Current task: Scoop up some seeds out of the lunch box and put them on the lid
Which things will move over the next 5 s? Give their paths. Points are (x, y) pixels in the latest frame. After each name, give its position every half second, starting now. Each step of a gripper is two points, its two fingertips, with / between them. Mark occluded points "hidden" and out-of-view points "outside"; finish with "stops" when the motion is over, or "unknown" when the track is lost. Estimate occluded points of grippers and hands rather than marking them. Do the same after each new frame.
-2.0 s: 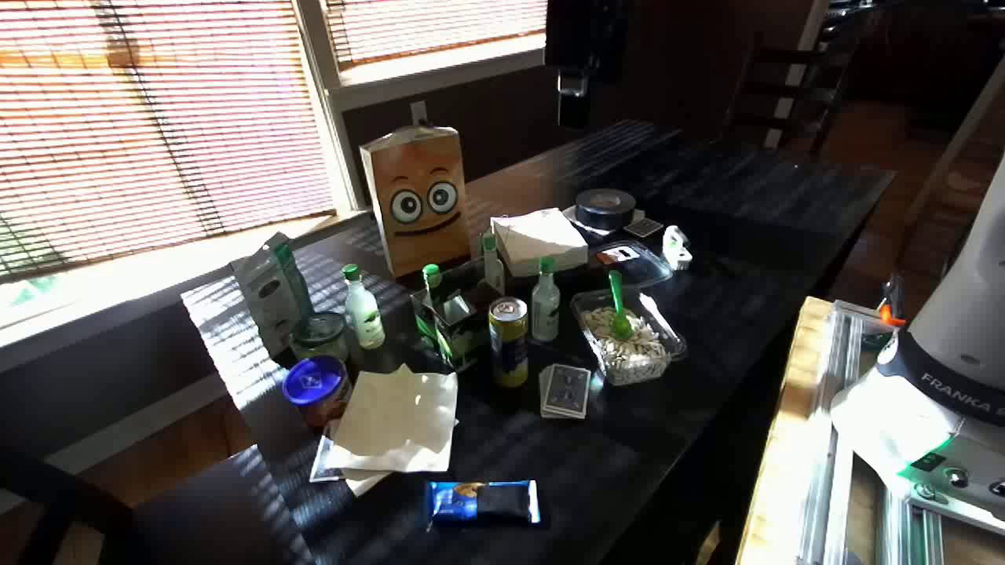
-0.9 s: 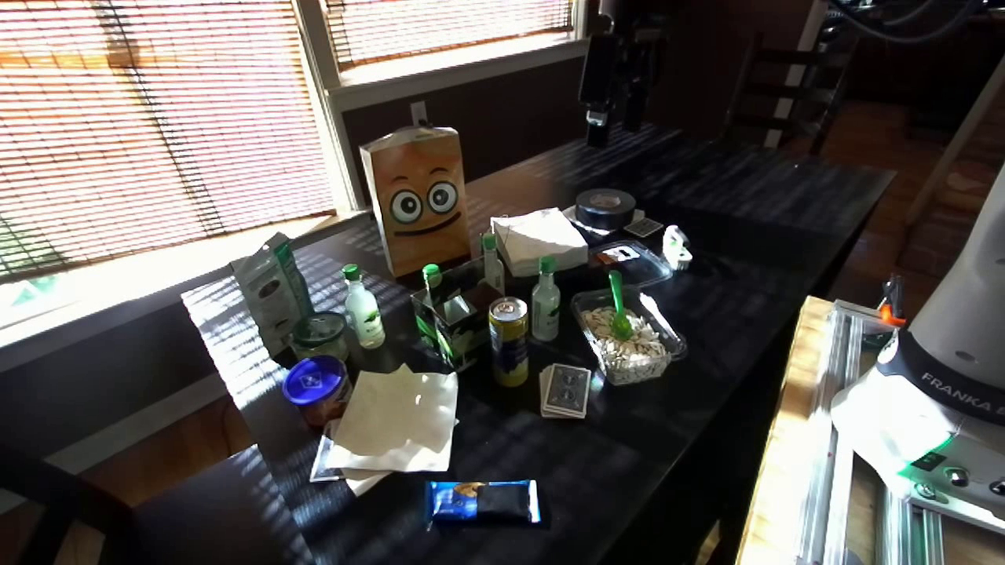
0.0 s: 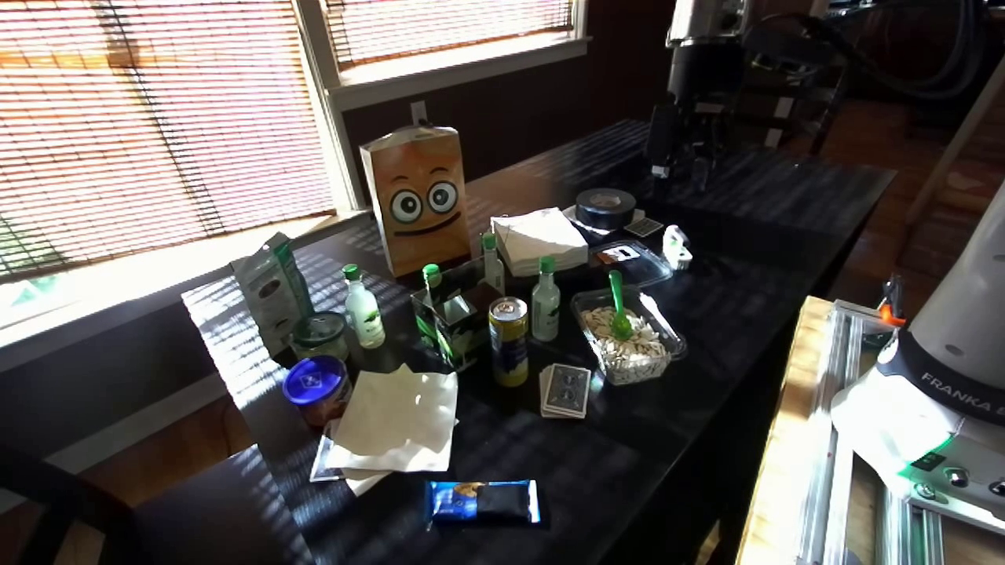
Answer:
gripper: (696, 188)/(661, 196) (693, 196)/(654, 184) (664, 221)/(626, 202) (655, 224)/(621, 206) (651, 218)/(635, 187) (633, 233)/(632, 193) (632, 257)/(631, 224) (632, 261)/(630, 229) (628, 263)/(625, 231) (626, 275)/(621, 244) (626, 285)/(621, 255)

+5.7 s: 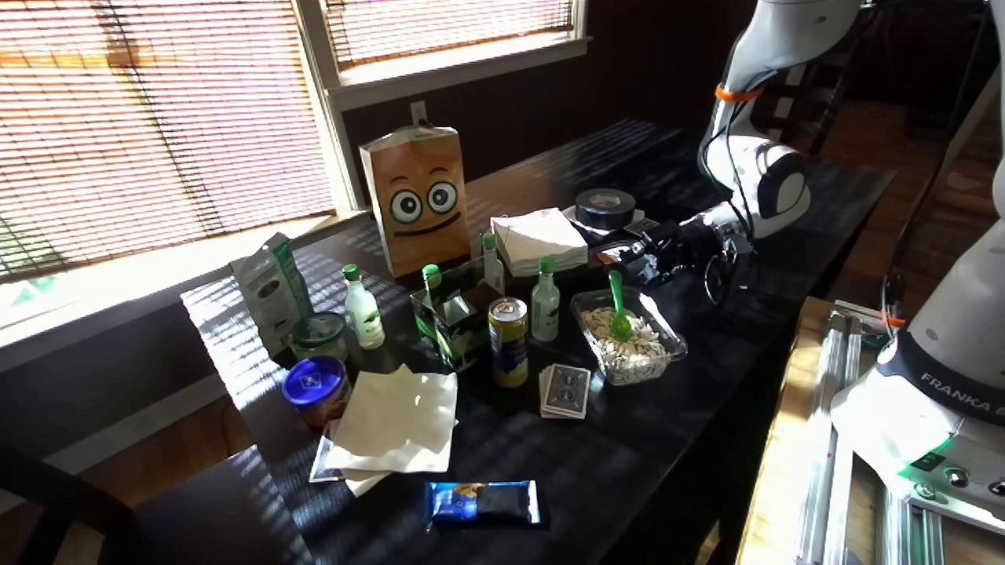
green plastic spoon: (619, 309) (619, 309) (618, 309) (616, 308) (621, 306) (628, 303) (625, 297) (610, 284) (608, 290) (611, 299) (616, 310)
gripper: (626, 291)/(624, 263) (622, 289)/(622, 262) (616, 287)/(615, 263) (608, 282)/(608, 270) (607, 278)/(607, 274) (617, 275)/(617, 272) (618, 263)/(620, 261) (606, 250)/(608, 249) (598, 258)/(600, 258) (601, 273)/(602, 272) (606, 289)/(606, 288)

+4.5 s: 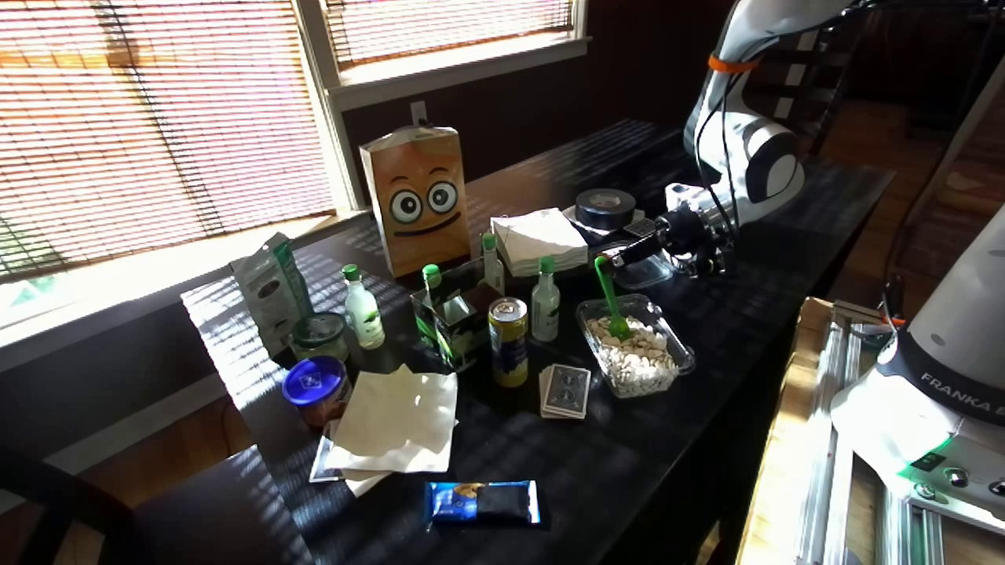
green plastic spoon: (611, 300) (616, 310) (617, 314) (617, 308) (616, 300) (617, 289) (624, 261) (635, 226) (638, 217) (642, 207) (645, 196)
gripper: (602, 274)/(603, 273) (606, 290)/(606, 288) (608, 296)/(607, 294) (609, 293)/(607, 291) (609, 289)/(608, 286) (609, 274)/(607, 270) (614, 239)/(613, 235) (634, 212)/(634, 207) (638, 208)/(639, 203) (642, 197)/(642, 192) (654, 184)/(654, 180)

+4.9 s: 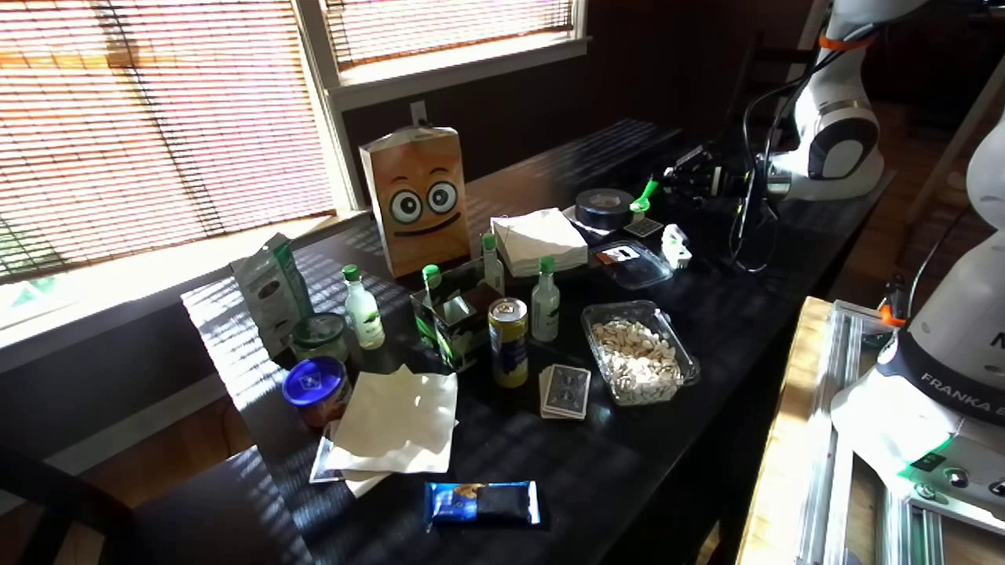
green plastic spoon: (645, 196) (642, 196) (639, 211) (636, 228) (639, 228) (636, 226) (631, 224) (629, 224) (625, 233) (622, 253) (624, 274)
gripper: (652, 187)/(652, 182) (656, 183)/(656, 179) (656, 192)/(655, 188) (649, 206)/(648, 203) (647, 207)/(645, 205) (641, 202)/(640, 201) (642, 192)/(640, 191) (640, 190)/(639, 188) (630, 208)/(630, 205) (620, 226)/(620, 223) (619, 247)/(620, 244)

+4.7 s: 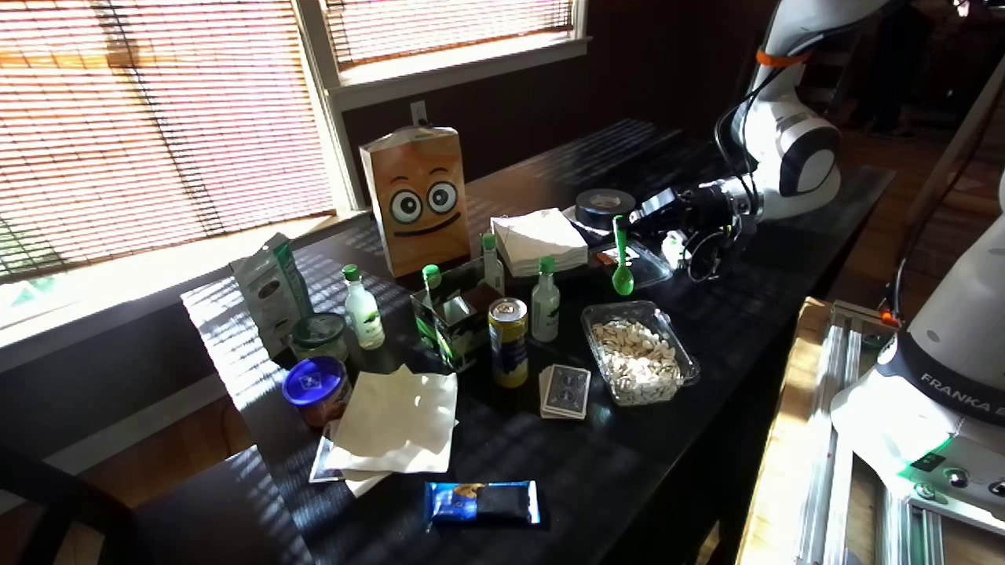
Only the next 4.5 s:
green plastic spoon: (622, 261) (625, 281) (628, 302) (626, 311) (616, 304) (607, 291) stops
clear plastic lunch box with seeds: (639, 352) (639, 352) (639, 352) (639, 352) (636, 349) (625, 338) (614, 324) stops
gripper: (618, 232)/(618, 229) (618, 251)/(619, 249) (617, 268)/(619, 267) (616, 283)/(617, 281) (606, 271)/(606, 269) (603, 265)/(604, 264) (600, 248)/(600, 247) (604, 255)/(603, 253) (614, 249)/(610, 246) (628, 231)/(621, 232)

